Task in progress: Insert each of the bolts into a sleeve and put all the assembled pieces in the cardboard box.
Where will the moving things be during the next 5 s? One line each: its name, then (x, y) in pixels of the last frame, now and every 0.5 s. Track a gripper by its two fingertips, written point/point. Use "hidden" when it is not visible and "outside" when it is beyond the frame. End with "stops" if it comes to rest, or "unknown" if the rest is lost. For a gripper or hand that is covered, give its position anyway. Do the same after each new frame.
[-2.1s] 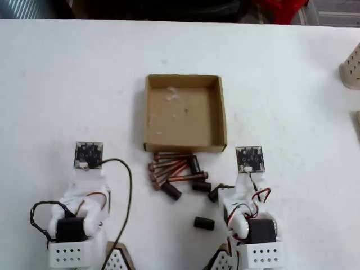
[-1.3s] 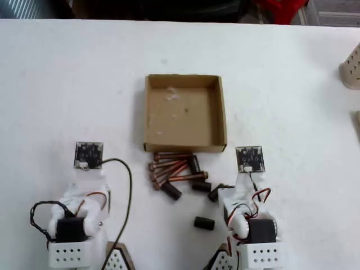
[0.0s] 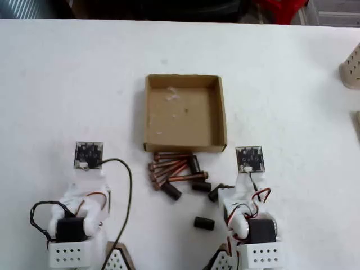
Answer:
left gripper: (92, 194)/(98, 194) (92, 194)/(98, 194) (92, 194)/(98, 194) (91, 193)/(97, 193) (90, 193)/(95, 193) (88, 192)/(94, 192) (89, 187)/(95, 188) (86, 178)/(94, 178) stops
right gripper: (236, 198)/(241, 198) (234, 198)/(240, 198) (232, 198)/(238, 197) (228, 197)/(233, 196) (223, 197)/(228, 194) (218, 196)/(223, 192) (208, 200)/(214, 190) (198, 211)/(202, 195) (200, 219)/(203, 200) (206, 230)/(203, 211) (205, 226)/(204, 211)

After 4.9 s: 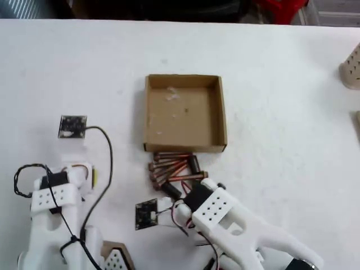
left gripper: (84, 178)/(92, 178) (84, 178)/(92, 178) (84, 178)/(92, 178) (84, 178)/(92, 178) (84, 178)/(92, 178) (84, 178)/(92, 178) (84, 178)/(92, 178) (87, 170)/(98, 169) (115, 147)/(131, 148) (129, 150)/(144, 152) (143, 152)/(157, 155)
right gripper: (205, 229)/(203, 214) (204, 213)/(207, 201) (215, 195)/(222, 183) (213, 196)/(218, 183) (210, 198)/(215, 184) (208, 199)/(213, 184) (209, 200)/(211, 190) (211, 200)/(214, 190) (232, 179)/(241, 174) (236, 177)/(245, 172) (239, 174)/(248, 170)

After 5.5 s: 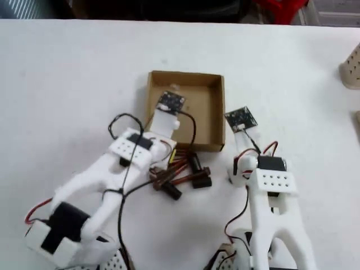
cardboard box: (185, 111) (186, 110) (186, 110) (187, 106) (188, 104) (190, 98) (191, 95) stops
black sleeve: (202, 183) (202, 183) (202, 183) (202, 183) (202, 183) (202, 183) (202, 185) (203, 196) (204, 200) stops
copper bolt: (173, 155) (173, 154) (173, 152) (177, 146) (181, 143) (182, 140) (180, 142) (161, 143) (122, 142) (107, 136) (101, 133)
copper bolt: (167, 164) (167, 164) (167, 164) (167, 164) (167, 164) (167, 164) (166, 165) (158, 168) (137, 174) stops
copper bolt: (168, 170) (168, 170) (168, 170) (168, 170) (168, 170) (168, 170) (167, 170) (162, 174) (156, 179) stops
left gripper: (157, 154)/(170, 159) (158, 149)/(172, 155) (165, 150)/(178, 152) (169, 148)/(183, 145) (170, 145)/(186, 139) (172, 141)/(184, 136) (171, 141)/(185, 134) (154, 139)/(160, 136) (113, 138)/(119, 135) (98, 134)/(104, 128) (91, 131)/(102, 122)

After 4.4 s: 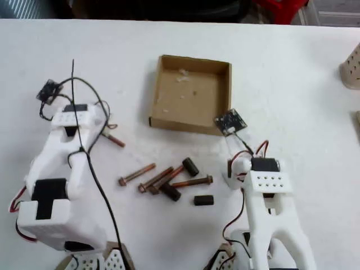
black sleeve: hidden hidden hidden hidden hidden hidden hidden (153, 137) (150, 130) (148, 134) (143, 143)
copper bolt: (109, 137) (101, 133) (101, 133) (100, 134) (98, 136) (97, 135) (97, 135) (97, 135) (97, 135) (96, 135) (96, 130)
left gripper: (100, 134)/(105, 130) (90, 131)/(103, 120) (93, 132)/(98, 128) (93, 134)/(98, 130) (92, 134)/(98, 130) (92, 133)/(98, 130) (92, 133)/(98, 130) (92, 133)/(98, 130) (92, 133)/(98, 130) (91, 132)/(97, 129) (90, 124)/(97, 122)
right gripper: (237, 174)/(246, 169) (237, 174)/(246, 169) (237, 174)/(246, 169) (237, 174)/(246, 169) (231, 176)/(240, 171) (208, 170)/(216, 164) (176, 155)/(184, 149) (148, 141)/(158, 135) (144, 134)/(156, 128) (143, 138)/(154, 132) (138, 146)/(149, 141)

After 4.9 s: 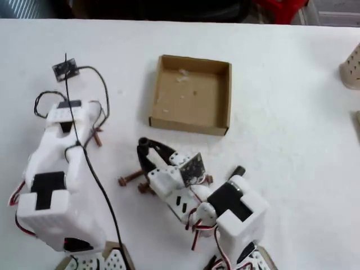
black sleeve: (143, 143) (143, 144) (142, 144) (143, 144) (147, 146) (152, 147) (157, 147) hidden hidden hidden hidden
copper bolt: (94, 133) (100, 117) (106, 99) (116, 90) (126, 94) (133, 97) (139, 100) (154, 113) (157, 116) (154, 119) (153, 123)
left gripper: (89, 127)/(96, 125) (96, 111)/(103, 111) (103, 96)/(111, 95) (112, 89)/(121, 88) (122, 94)/(132, 94) (129, 97)/(139, 97) (136, 100)/(146, 101) (149, 113)/(159, 115) (152, 116)/(162, 118) (149, 119)/(160, 121) (149, 122)/(160, 125)
right gripper: (138, 146)/(149, 141) (138, 147)/(149, 142) (137, 147)/(148, 142) (138, 148)/(149, 142) (142, 150)/(153, 144) (147, 150)/(158, 145) (152, 151)/(163, 146) stops

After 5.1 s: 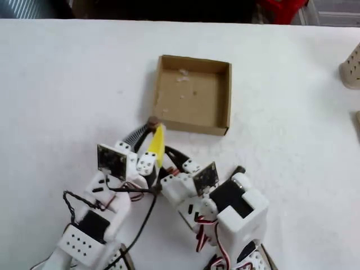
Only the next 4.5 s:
black sleeve: hidden hidden hidden hidden (157, 147) (158, 147) (158, 147) (163, 143) (167, 140) (168, 140)
copper bolt: (154, 124) (154, 133) (154, 140) (154, 135) (155, 130) (154, 135) (137, 133) (127, 128) stops
left gripper: (149, 123)/(160, 125) (150, 133)/(161, 135) (150, 140)/(160, 142) (151, 132)/(177, 144) (152, 125)/(194, 147) (153, 127)/(199, 151) (137, 120)/(185, 139) (106, 120)/(156, 127) (105, 126)/(148, 128) (112, 124)/(148, 133)
right gripper: (152, 151)/(163, 146) (151, 151)/(162, 146) (150, 152)/(161, 147) (151, 151)/(162, 146) (152, 151)/(163, 145) (152, 151)/(163, 145) (152, 151)/(163, 145) (157, 146)/(168, 140) (161, 143)/(172, 138) (162, 143)/(173, 138)

